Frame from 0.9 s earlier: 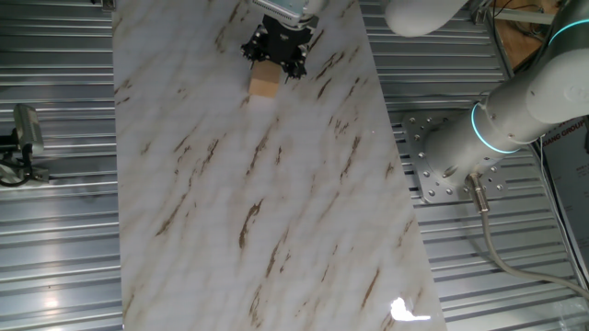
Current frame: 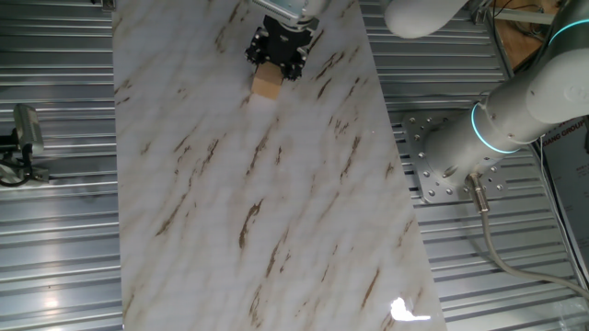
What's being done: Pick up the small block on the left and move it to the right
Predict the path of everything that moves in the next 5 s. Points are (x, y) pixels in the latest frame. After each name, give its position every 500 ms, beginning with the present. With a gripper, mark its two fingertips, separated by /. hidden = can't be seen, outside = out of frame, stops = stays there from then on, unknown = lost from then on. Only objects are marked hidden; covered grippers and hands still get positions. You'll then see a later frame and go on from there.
small wooden block: (267, 81) (267, 81) (267, 79) (262, 80) (260, 86) (259, 93) (260, 100) (265, 109) (273, 117) (278, 124) (281, 129)
gripper: (281, 83)/(256, 73) (280, 83)/(257, 73) (279, 82)/(257, 71) (275, 86)/(254, 72) (272, 93)/(253, 77) (270, 102)/(254, 84) (270, 111)/(257, 91) (274, 120)/(265, 98) (277, 128)/(270, 105) (279, 136)/(275, 113) (281, 140)/(277, 117)

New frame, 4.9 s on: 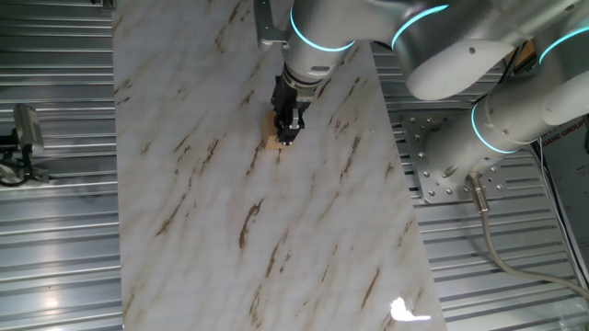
gripper: (280, 140)/(277, 117) (281, 141)/(277, 118) (280, 138)/(277, 117) (281, 139)/(278, 117) (281, 141)/(277, 119) (283, 139)/(275, 111) (288, 143)/(277, 104) (293, 135)/(282, 95) (295, 129)/(284, 90) (293, 120)/(283, 92) (290, 108)/(286, 100)

